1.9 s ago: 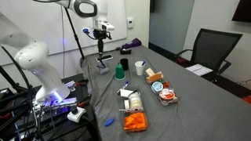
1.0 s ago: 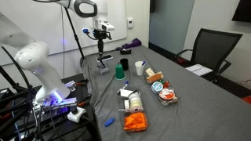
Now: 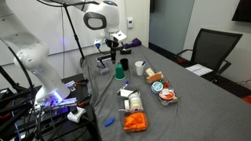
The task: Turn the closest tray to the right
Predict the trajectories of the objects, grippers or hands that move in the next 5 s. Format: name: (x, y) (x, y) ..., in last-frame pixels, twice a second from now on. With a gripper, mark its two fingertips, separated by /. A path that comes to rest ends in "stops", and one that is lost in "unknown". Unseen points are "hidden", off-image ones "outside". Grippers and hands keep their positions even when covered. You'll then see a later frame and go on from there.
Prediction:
gripper: (114, 63)/(114, 56) (122, 69)/(121, 62) (124, 72)/(123, 65) (124, 72)/(123, 65) (127, 78)/(127, 71) (129, 86)/(129, 77) (130, 90)/(130, 82) (130, 91)/(130, 83) (131, 90)/(131, 87) (134, 89)/(134, 88) (138, 89)/(138, 89)

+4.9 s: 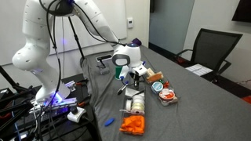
clear tray with orange cloth and tape rolls: (134, 110) (124, 106) (121, 102) (122, 100) (123, 99) (123, 101) (125, 104) (128, 107) (130, 111) (129, 115) (129, 117)
small blue oval object: (109, 122) (108, 121) (103, 118) stops
gripper: (138, 89)/(138, 89) (136, 90)/(136, 89) (137, 88)/(137, 88) (140, 87)/(140, 86) (141, 87)/(141, 87) (141, 88)/(142, 88) (146, 93)/(147, 93) (150, 95)/(150, 95) (153, 99)/(153, 99) (153, 102)/(154, 102) (152, 105)/(156, 102)

